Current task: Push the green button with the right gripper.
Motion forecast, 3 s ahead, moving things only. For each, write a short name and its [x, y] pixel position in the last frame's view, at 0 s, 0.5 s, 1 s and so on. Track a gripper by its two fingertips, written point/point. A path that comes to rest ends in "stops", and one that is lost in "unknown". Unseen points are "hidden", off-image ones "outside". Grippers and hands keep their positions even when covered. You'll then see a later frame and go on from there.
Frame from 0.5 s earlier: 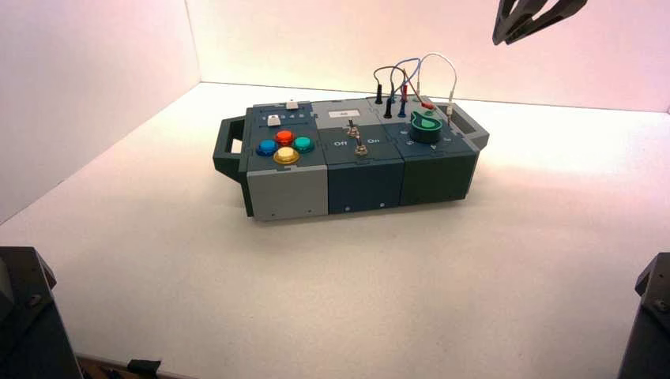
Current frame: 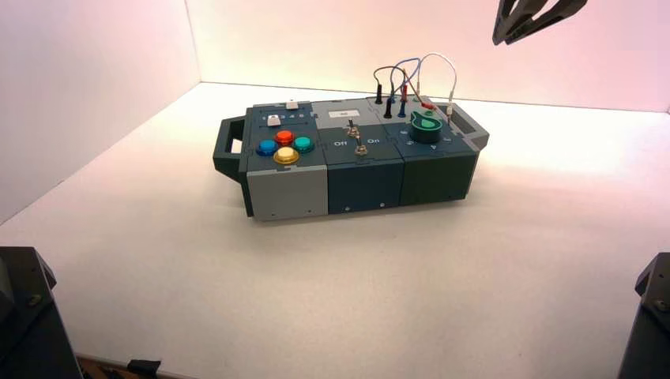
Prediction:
right black gripper: [495, 45]/[508, 44] [439, 45]/[447, 44] [382, 44]/[386, 44] [343, 74]/[346, 74] [309, 111]/[312, 111] [300, 131]/[304, 131] [298, 144]/[301, 144]

